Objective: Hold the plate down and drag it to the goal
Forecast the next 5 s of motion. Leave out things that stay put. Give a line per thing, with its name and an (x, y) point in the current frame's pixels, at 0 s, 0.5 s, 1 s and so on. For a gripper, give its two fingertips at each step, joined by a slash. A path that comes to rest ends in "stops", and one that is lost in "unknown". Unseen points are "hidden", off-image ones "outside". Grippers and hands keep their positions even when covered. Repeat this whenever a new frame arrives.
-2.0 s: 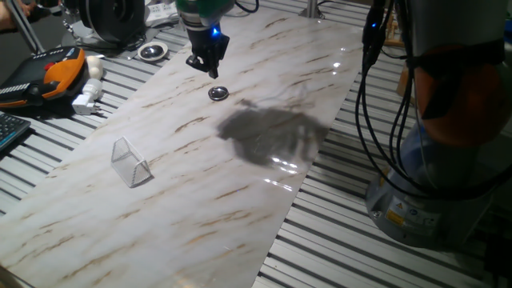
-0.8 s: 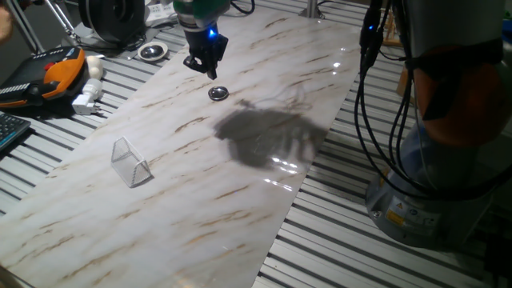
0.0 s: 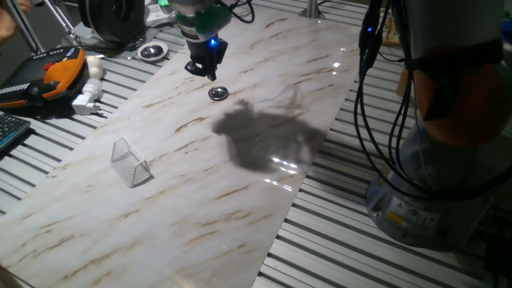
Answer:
gripper: (211, 78)/(211, 78) (211, 80)/(211, 80) (215, 81)/(215, 81) (216, 83)/(216, 83) (217, 85)/(217, 85) stops

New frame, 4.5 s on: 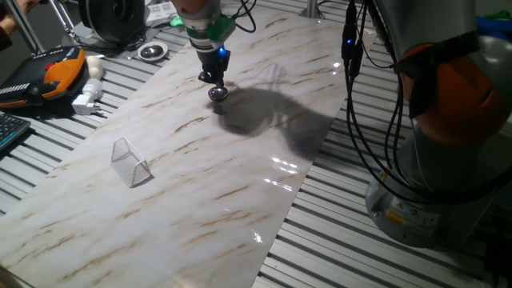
gripper: (218, 86)/(218, 86) (217, 87)/(217, 87) (216, 90)/(216, 90) (214, 91)/(214, 91) (214, 91)/(214, 91) (214, 93)/(214, 93) stops

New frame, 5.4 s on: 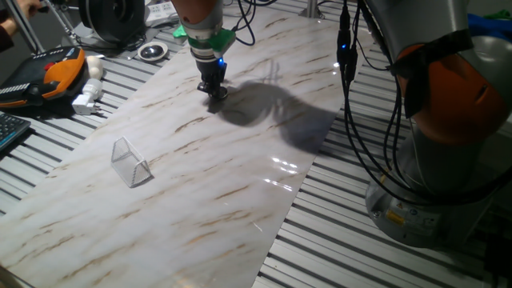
small shiny metal plate: (218, 94) (218, 94) (218, 95) (218, 95) (217, 96) (217, 97) (217, 98) (216, 99) (214, 102) stops
gripper: (214, 97)/(214, 97) (214, 98)/(214, 98) (214, 99)/(214, 99) (213, 99)/(213, 99) (213, 100)/(213, 100) (212, 101)/(212, 101) (211, 102)/(211, 102) (211, 103)/(211, 103) (209, 105)/(209, 105) stops

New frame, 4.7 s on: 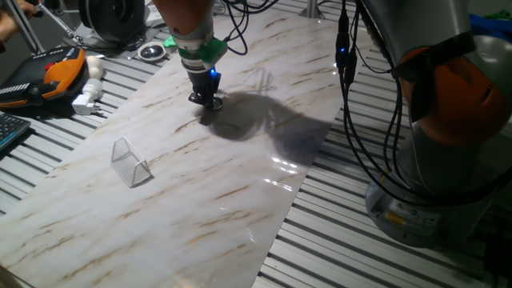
small shiny metal plate: (214, 104) (213, 105) (211, 107) (210, 109) (209, 110) stops
gripper: (208, 108)/(208, 108) (207, 109)/(207, 109) (206, 111)/(206, 111) (204, 112)/(204, 112) (203, 114)/(203, 114) (202, 116)/(202, 116) stops

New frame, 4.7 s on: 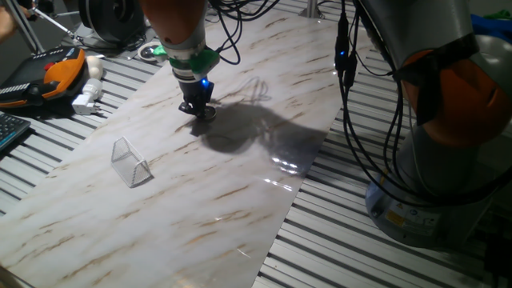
small shiny metal plate: (206, 113) (206, 113) (206, 113) (206, 113) (206, 113) (206, 113) (206, 113) (206, 114) (204, 117) (201, 119) (199, 122)
gripper: (200, 117)/(200, 117) (200, 117)/(200, 117) (200, 117)/(200, 117) (200, 117)/(200, 117) (200, 117)/(200, 117) (202, 116)/(202, 116) (202, 115)/(202, 115) (200, 118)/(200, 118) (198, 121)/(198, 121) (195, 123)/(195, 123) (192, 126)/(192, 126)

